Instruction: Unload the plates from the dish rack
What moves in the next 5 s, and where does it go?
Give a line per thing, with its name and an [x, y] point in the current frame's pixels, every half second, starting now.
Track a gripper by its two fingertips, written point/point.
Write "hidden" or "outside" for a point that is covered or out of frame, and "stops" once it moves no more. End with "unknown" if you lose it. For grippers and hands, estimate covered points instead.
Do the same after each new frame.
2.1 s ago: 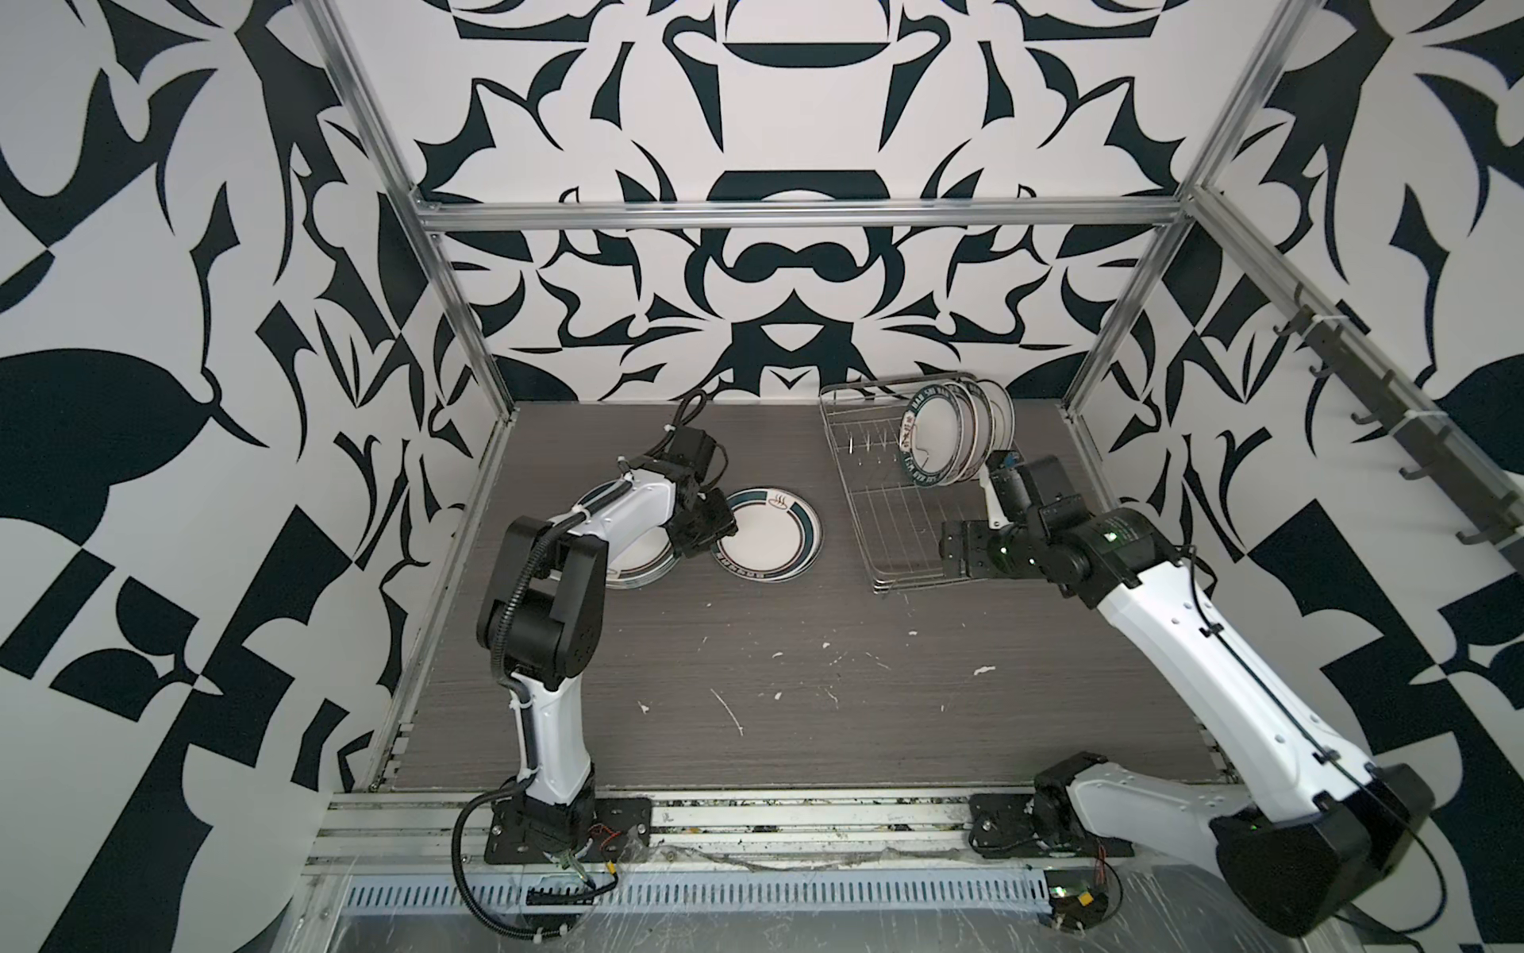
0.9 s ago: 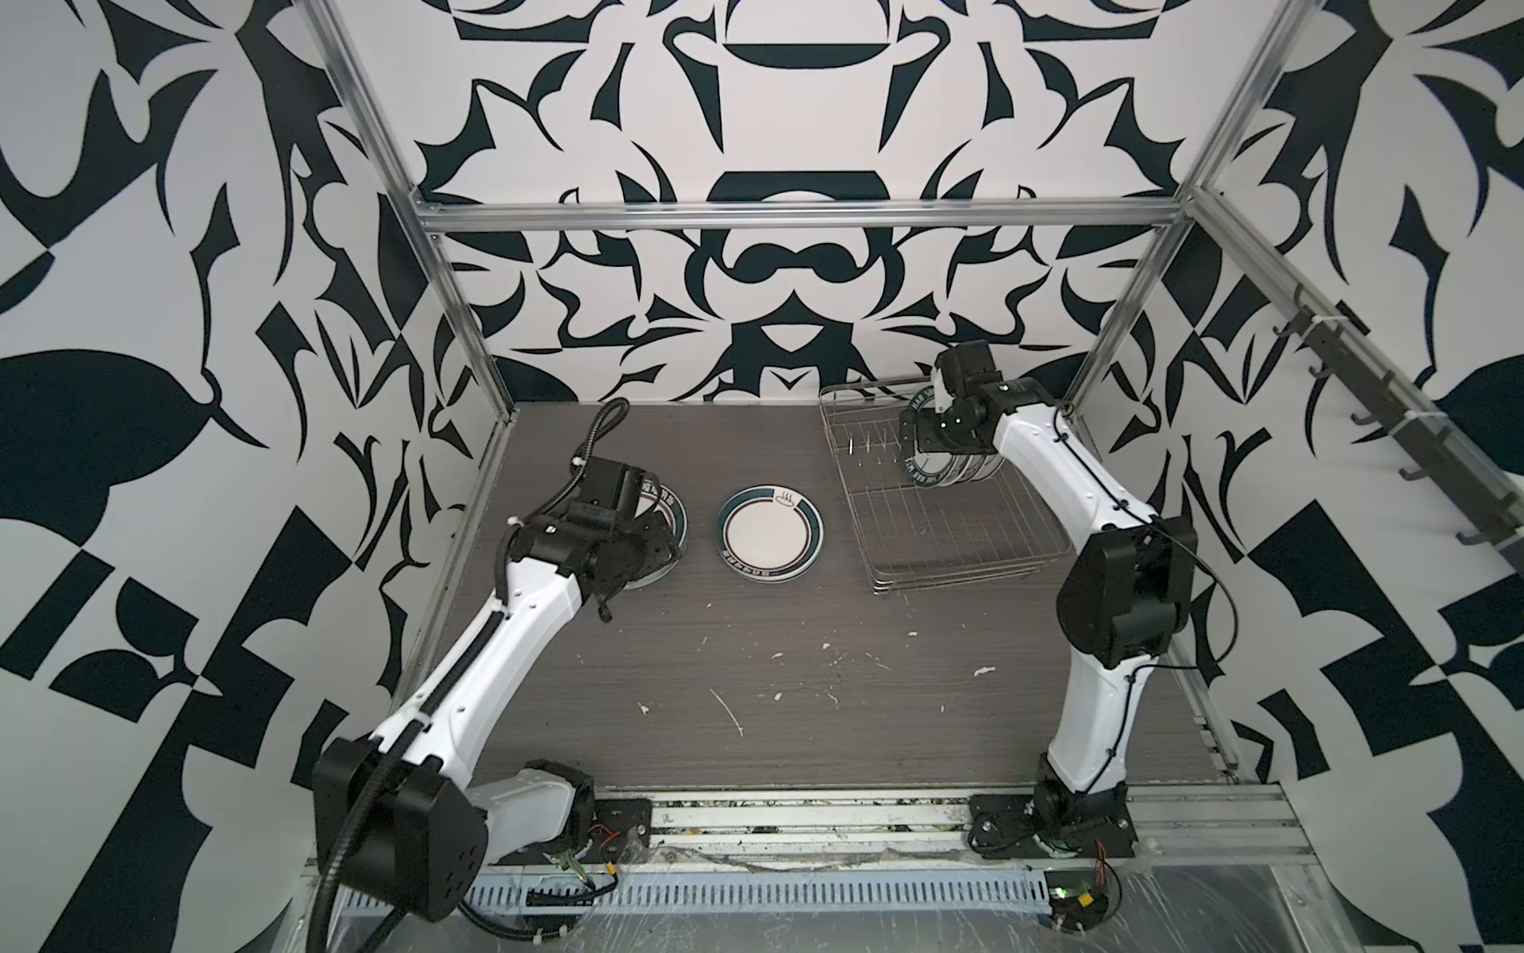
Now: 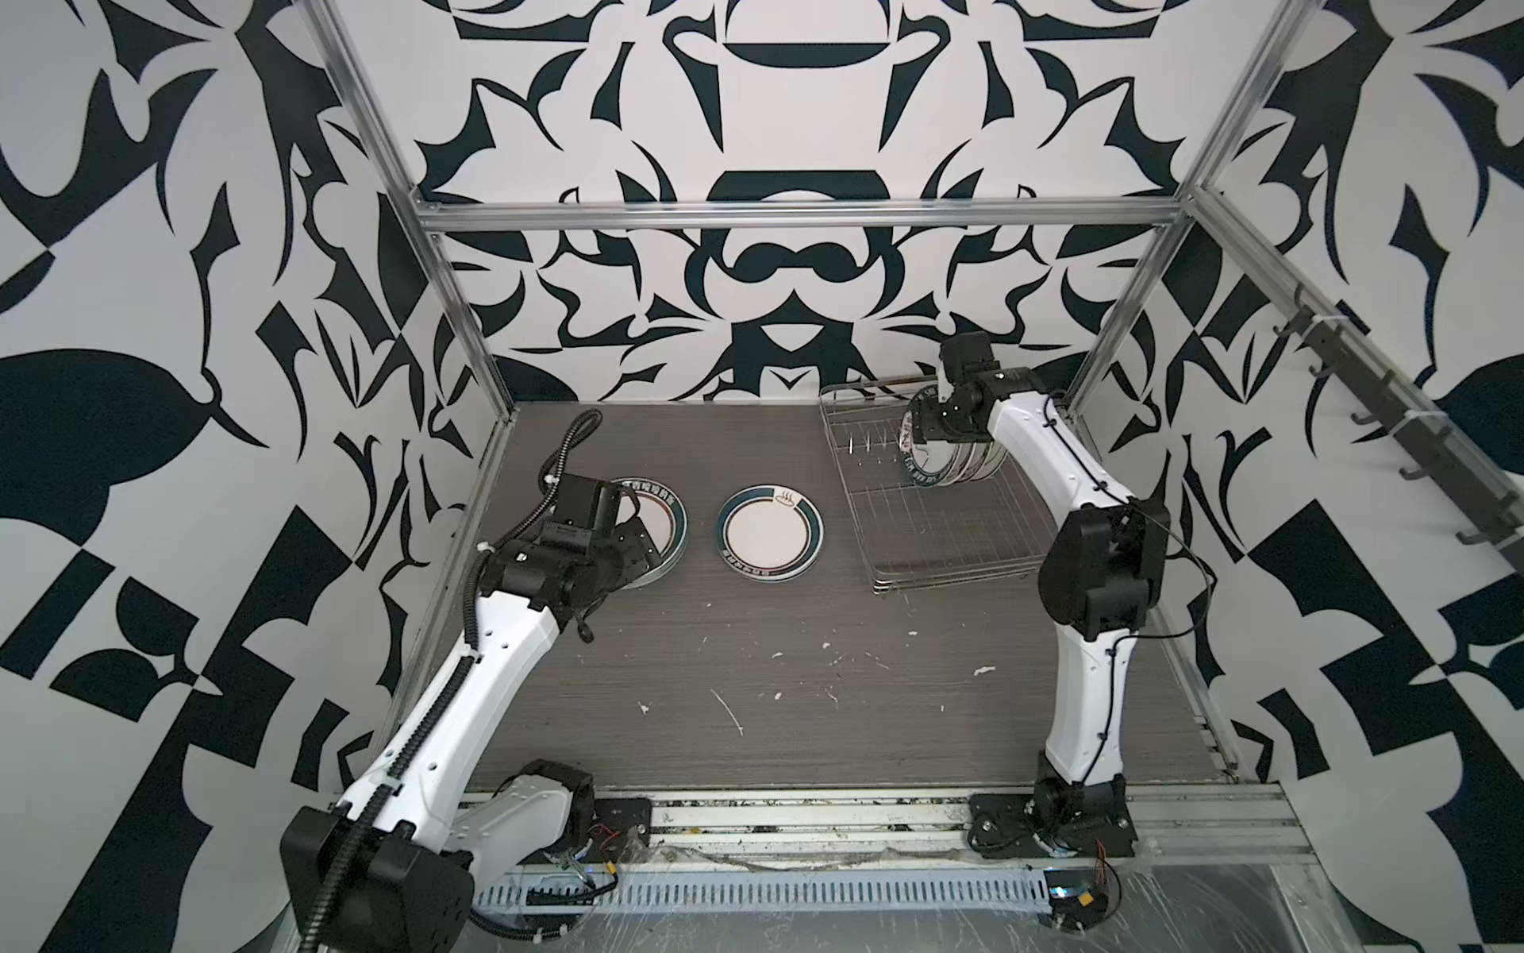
white plate with green lettered rim: [931, 436] [931, 436] [934, 432] [946, 416] [931, 437] [840, 503] [764, 532] [723, 528] [705, 522] [697, 529] [699, 556]
robot's left gripper: [597, 574]/[646, 546] [570, 578]/[631, 541] [546, 592]/[606, 549] [549, 591]/[609, 548] [572, 576]/[629, 536] [650, 566]/[693, 529] [682, 561]/[715, 524] [697, 547]/[712, 529] [691, 535]/[695, 530] [681, 543]/[685, 538] [677, 570]/[681, 564]
robot's right gripper: [918, 429]/[962, 428] [925, 426]/[947, 425] [930, 421]/[936, 421] [960, 392]/[967, 392] [957, 427]/[963, 430] [863, 506]/[865, 511] [772, 540]/[775, 544] [734, 525]/[736, 529] [714, 513]/[722, 529] [748, 454]/[773, 484] [871, 450]/[922, 471]

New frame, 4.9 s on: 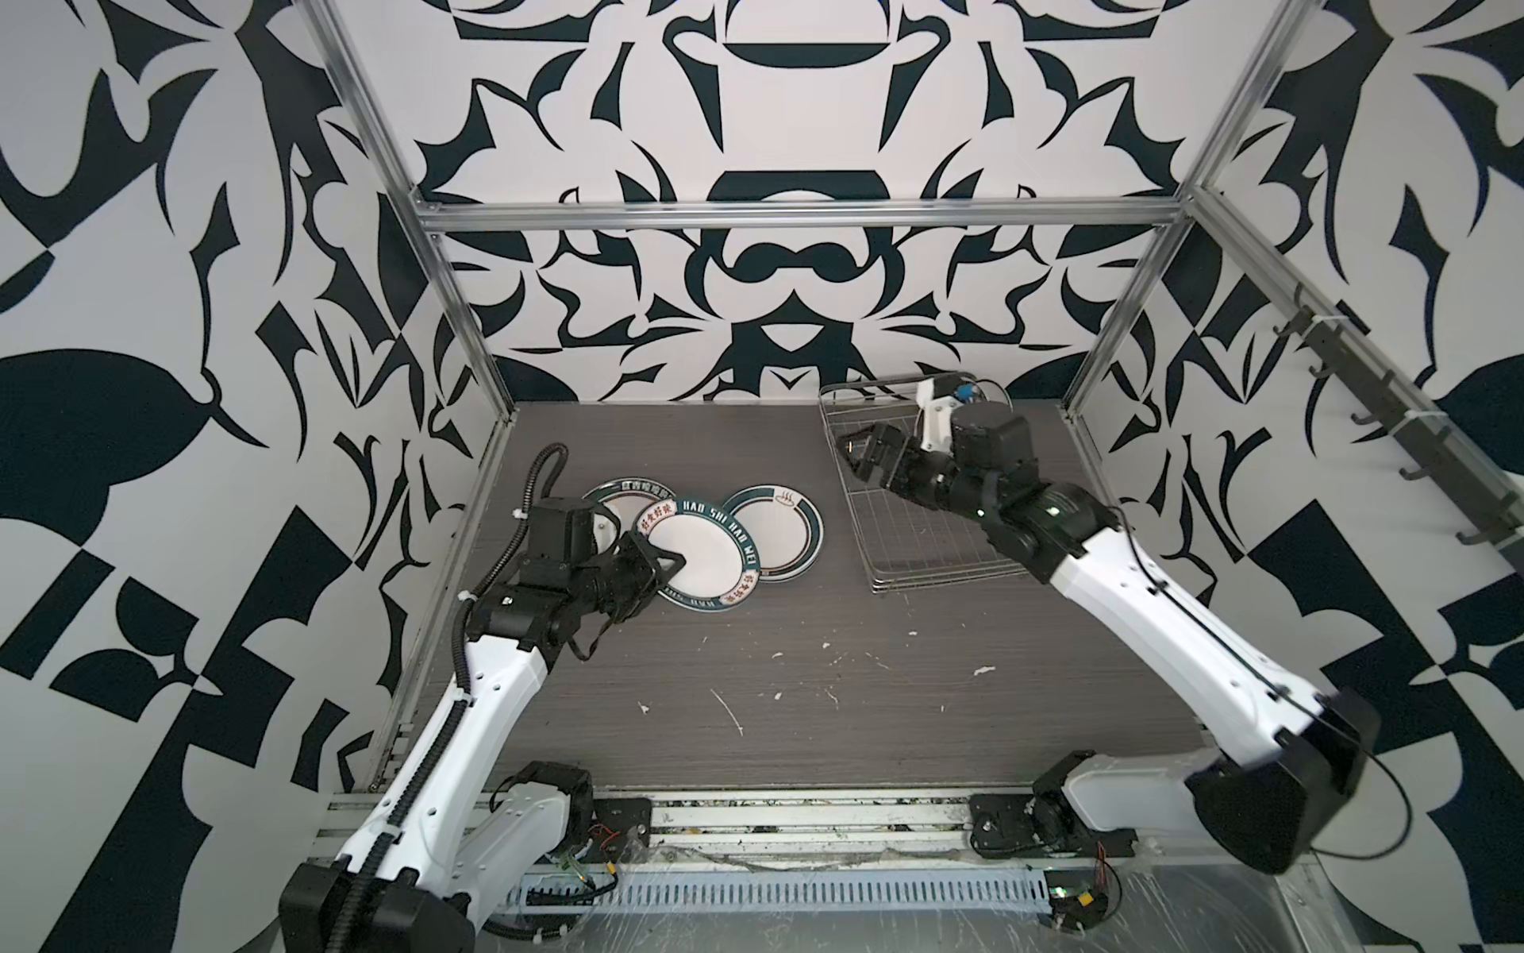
white plate with green lettered rim: [698, 553] [702, 567] [725, 556] [747, 545] [763, 535] stops
robot's left gripper: [679, 566]/[683, 560] [682, 577]/[687, 571] [716, 555]/[721, 550] [727, 557]/[737, 547] [729, 562]/[747, 546] [721, 559]/[759, 527] [701, 561]/[748, 527] [623, 571]/[680, 535] [575, 607]/[636, 570] [569, 608]/[629, 568] [555, 623]/[613, 578]
robot's right gripper: [839, 441]/[885, 463] [942, 514]/[1006, 534] [953, 542]/[1020, 560] [948, 547]/[1015, 561] [950, 554]/[1017, 567] [953, 559]/[1020, 571] [940, 546]/[1009, 550] [924, 450]/[985, 453] [925, 429]/[979, 428] [932, 436]/[979, 436] [934, 441]/[957, 441]

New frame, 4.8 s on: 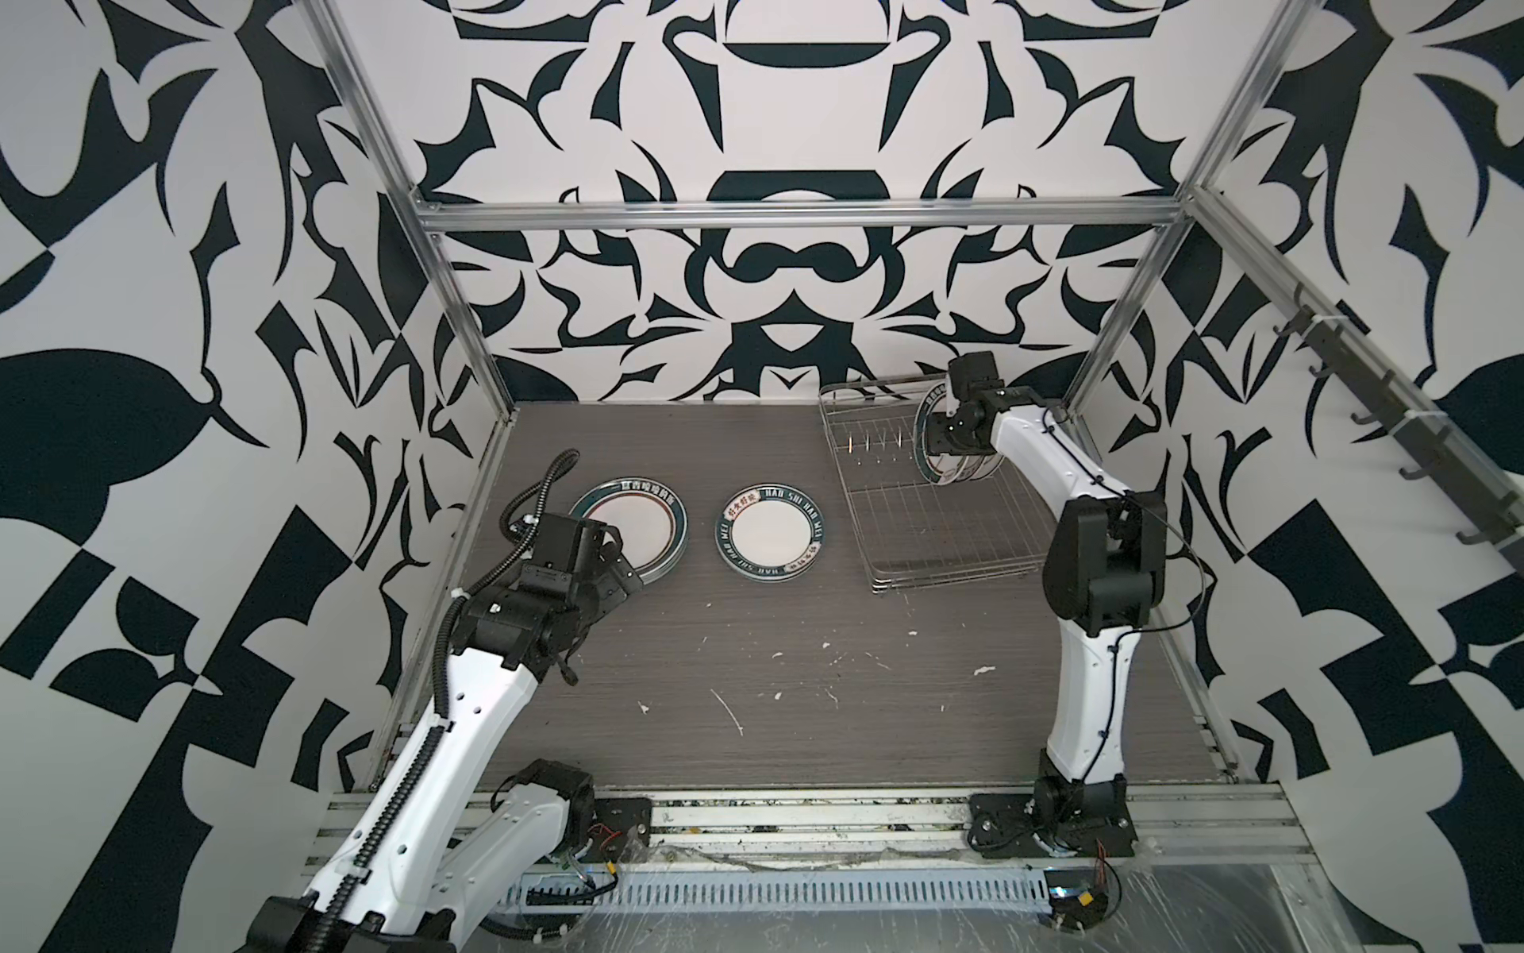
white plate with green and red rings: [952, 431] [948, 429] [950, 424] [978, 413] [954, 473] [857, 520] [800, 524] [747, 517] [721, 515] [705, 522] [698, 534]
robot's left gripper: [562, 612]/[620, 568] [545, 625]/[603, 579] [545, 626]/[604, 581] [571, 605]/[629, 567] [632, 571]/[682, 538] [678, 562]/[718, 530] [697, 561]/[727, 534] [703, 553]/[713, 543] [700, 543]/[702, 541] [671, 539]/[674, 536] [670, 549]/[673, 546]
robot's right gripper: [929, 442]/[963, 441] [942, 434]/[950, 433] [947, 432]/[954, 432] [999, 411]/[1007, 412] [971, 501]/[975, 505] [864, 540]/[867, 545] [768, 552]/[771, 557] [738, 539]/[740, 544] [725, 533]/[739, 554] [765, 479]/[822, 490] [877, 504]/[949, 498]

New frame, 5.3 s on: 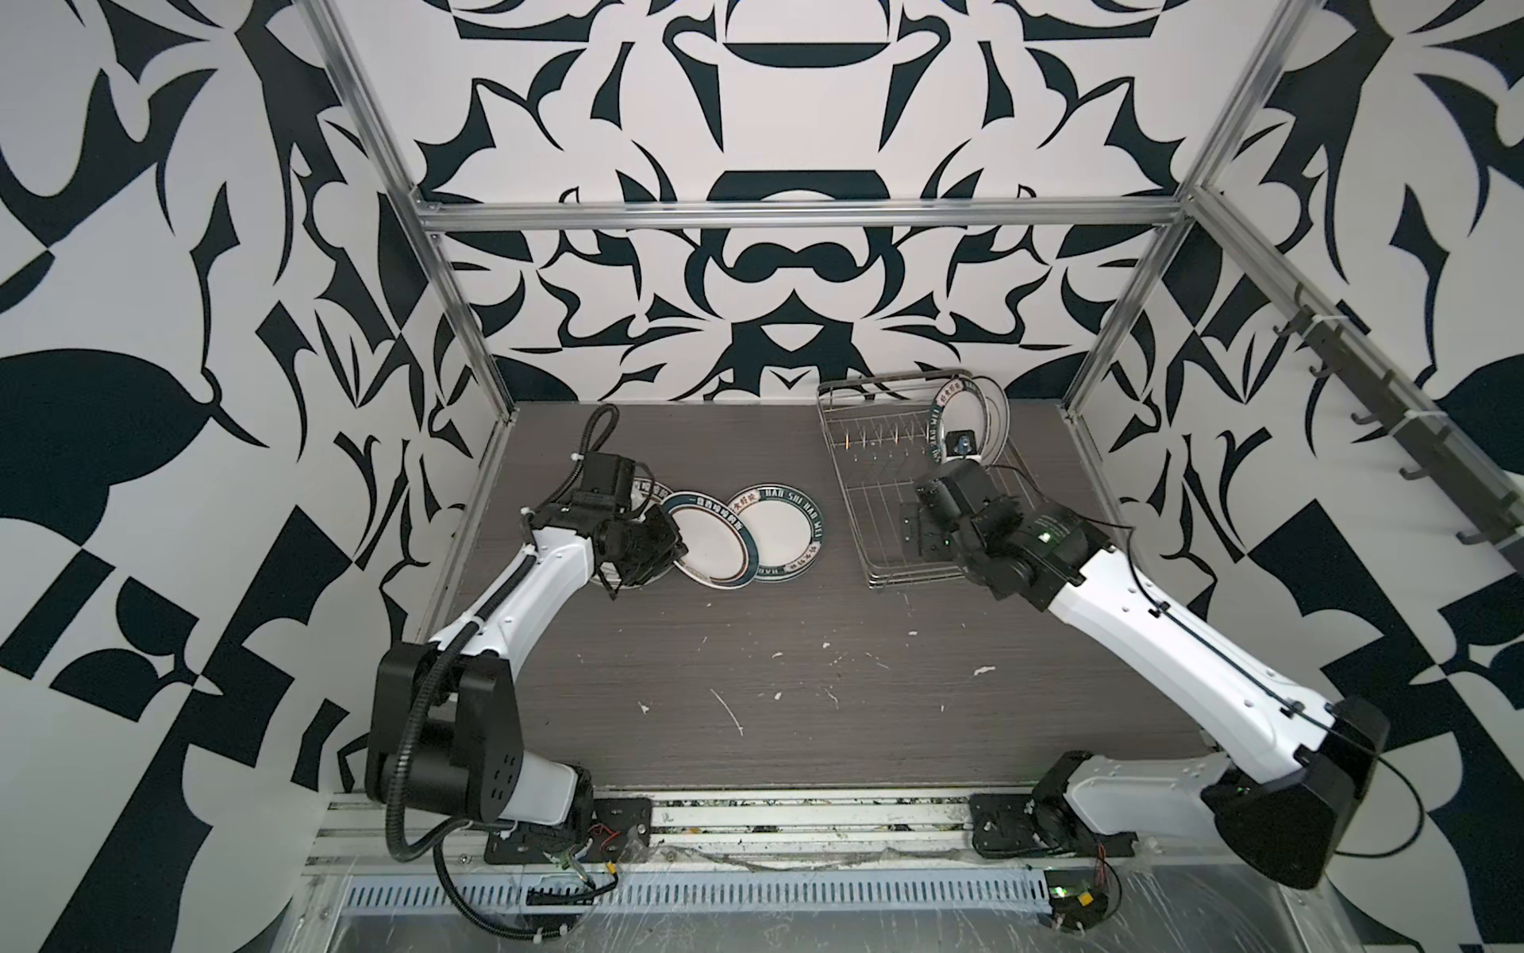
white plate with green and red rings: [702, 538] [719, 534] [736, 531] [753, 528] [765, 527] stops
robot's left gripper: [683, 553]/[686, 550] [700, 546]/[702, 543] [707, 548]/[715, 540] [713, 551]/[730, 537] [719, 548]/[745, 529] [714, 551]/[753, 522] [716, 545]/[762, 513] [718, 542]/[766, 512] [669, 563]/[723, 533] [590, 593]/[648, 554] [585, 599]/[641, 558]
robot's right gripper: [912, 518]/[985, 514] [925, 533]/[998, 529] [927, 539]/[1000, 535] [929, 547]/[1001, 544] [935, 552]/[1007, 549] [934, 558]/[1005, 554] [930, 551]/[1001, 545] [936, 521]/[1004, 519] [934, 453]/[996, 455] [937, 422]/[992, 423] [947, 427]/[977, 427]

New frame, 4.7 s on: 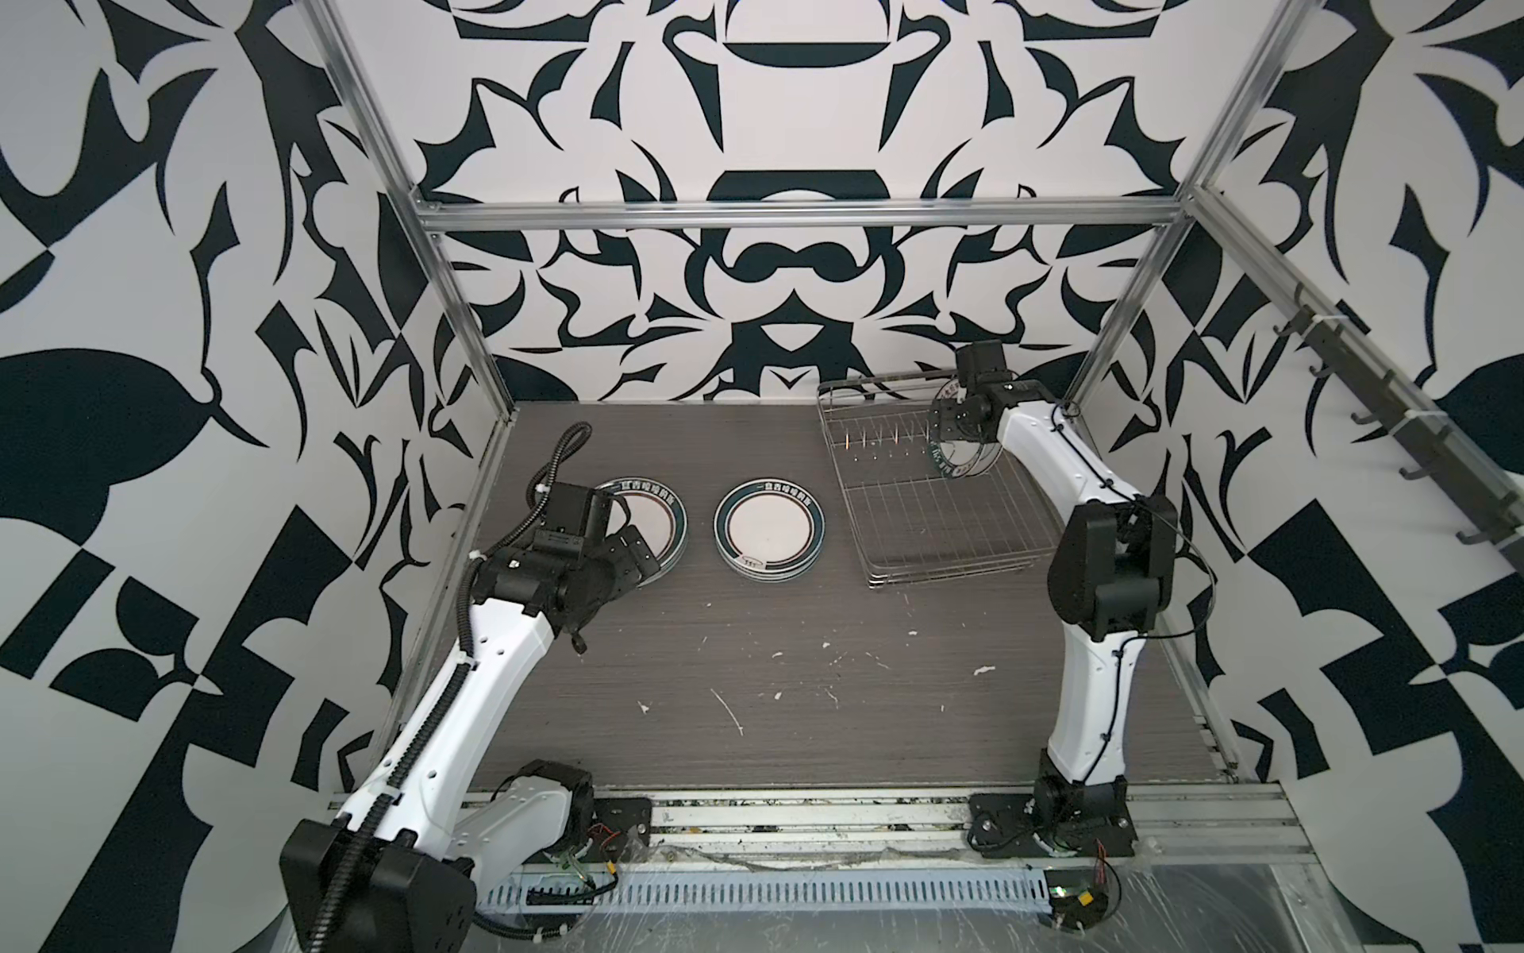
white plate with green lettered rim: [962, 429] [959, 427] [958, 427] [965, 431] [974, 439] [933, 481] [840, 491] [777, 504] [751, 507] [731, 511] [697, 528]
robot's left gripper: [587, 596]/[645, 557] [585, 606]/[640, 563] [570, 608]/[625, 564] [564, 613]/[619, 569] [580, 591]/[635, 551] [632, 560]/[680, 525] [668, 537]/[709, 505] [701, 519]/[726, 494] [715, 522]/[727, 507] [710, 514]/[713, 511] [669, 524]/[673, 520]
robot's right gripper: [942, 424]/[989, 425] [949, 427]/[971, 426] [956, 422]/[962, 422] [973, 428]/[980, 428] [994, 436]/[1002, 436] [959, 494]/[964, 498] [851, 498]/[854, 503] [787, 512]/[790, 516] [756, 512]/[758, 516] [741, 502]/[750, 521] [784, 457]/[826, 468]

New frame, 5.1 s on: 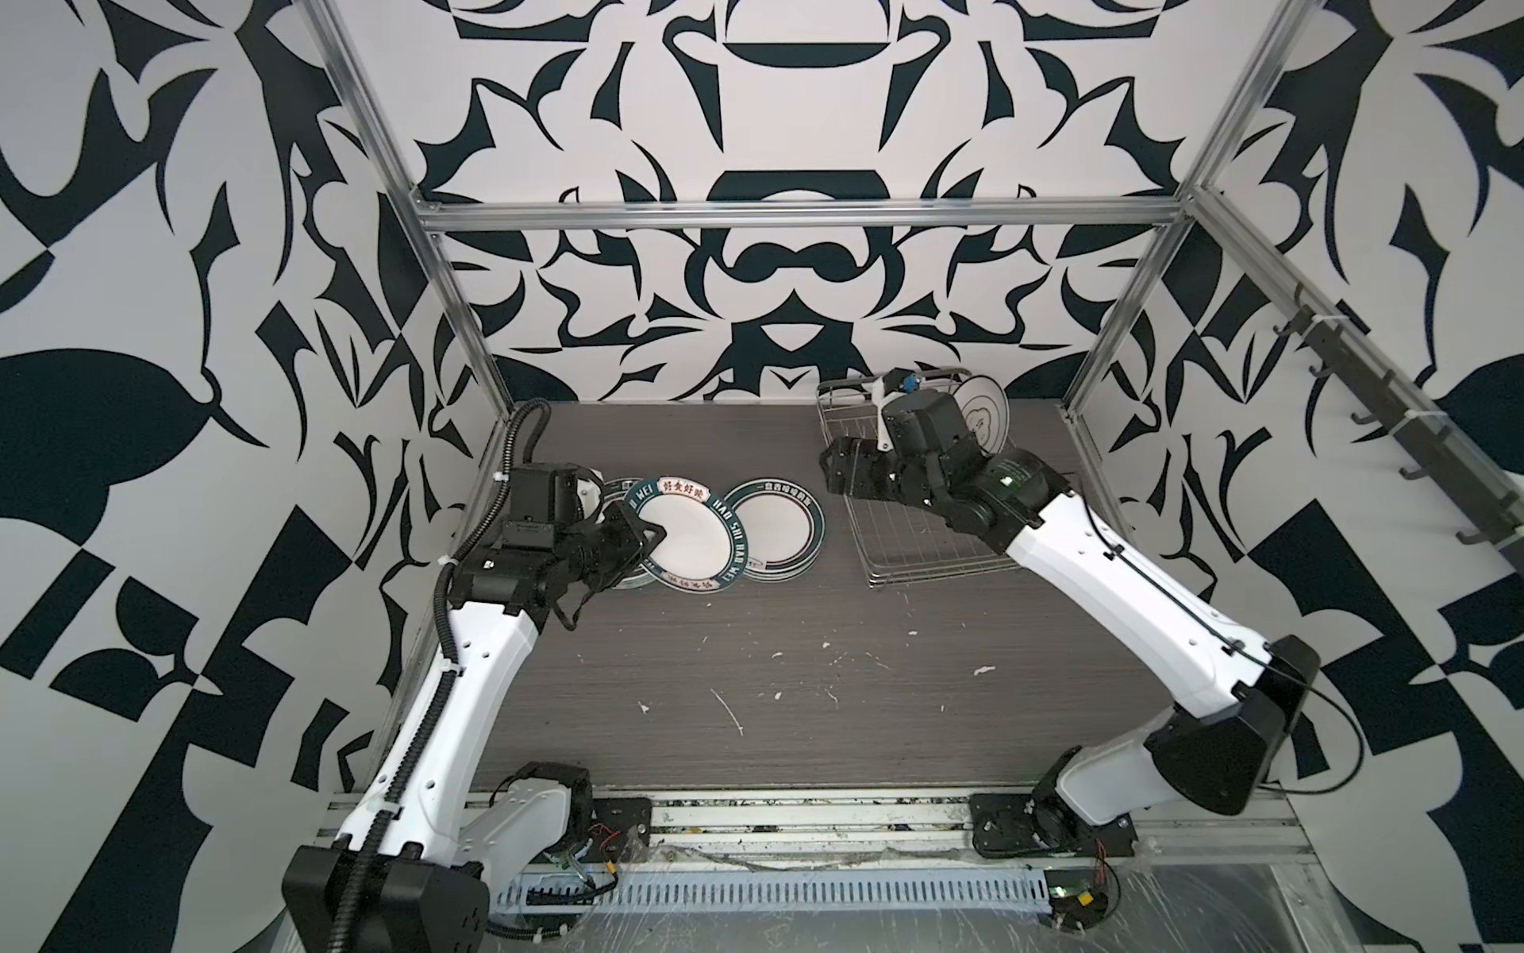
white plate with green lettered rim: [686, 534] [693, 550] [717, 541] [731, 537] [746, 534] [760, 530] stops
robot's left gripper: [659, 537]/[663, 533] [668, 552]/[672, 547] [692, 542]/[696, 538] [707, 531]/[713, 526] [708, 543]/[725, 531] [713, 539]/[735, 523] [716, 532]/[745, 513] [707, 539]/[743, 517] [638, 545]/[685, 518] [551, 580]/[610, 540] [526, 591]/[587, 549]
robot's right gripper: [820, 459]/[872, 465] [909, 489]/[980, 491] [941, 513]/[1013, 518] [933, 522]/[1002, 524] [934, 526]/[1004, 527] [936, 534]/[1004, 535] [939, 536]/[1008, 538] [939, 535]/[1007, 538] [965, 483]/[1029, 494] [961, 433]/[1019, 443] [972, 425]/[1012, 433]

